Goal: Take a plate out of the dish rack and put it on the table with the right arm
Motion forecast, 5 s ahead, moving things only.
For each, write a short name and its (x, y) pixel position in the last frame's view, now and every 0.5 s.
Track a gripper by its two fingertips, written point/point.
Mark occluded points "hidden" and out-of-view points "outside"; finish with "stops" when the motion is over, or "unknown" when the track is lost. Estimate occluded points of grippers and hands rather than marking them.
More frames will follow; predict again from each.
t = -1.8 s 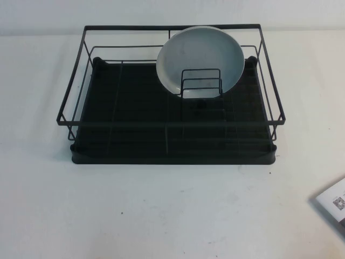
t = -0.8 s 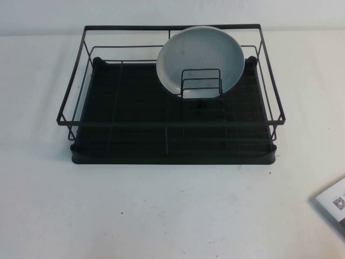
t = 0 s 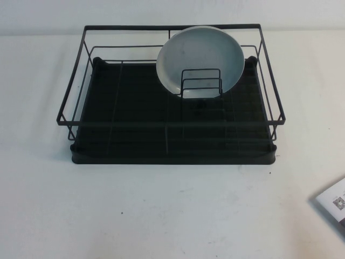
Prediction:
gray-blue round plate: (200, 62) (200, 62) (200, 62) (200, 62) (200, 62) (200, 62) (200, 62) (201, 62) (200, 53) (200, 17) (244, 1)
robot's right gripper: outside outside (329, 33)/(329, 33) (248, 21)/(249, 20) (225, 32)/(236, 21) (219, 37)/(229, 25) (219, 43)/(230, 31) (219, 44)/(229, 33) (222, 41)/(225, 36) outside outside

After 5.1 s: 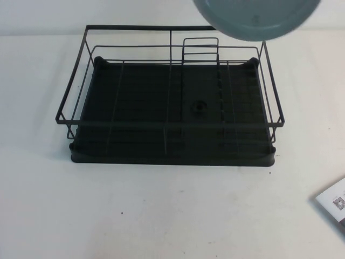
gray-blue round plate: (256, 0) (307, 74) (258, 148) (227, 194) (225, 200) (221, 204) stops
robot's right gripper: outside outside (302, 199)/(306, 200) (261, 200)/(264, 202) (257, 202)/(268, 208) (255, 182)/(272, 187) (307, 165)/(309, 165) outside outside outside outside

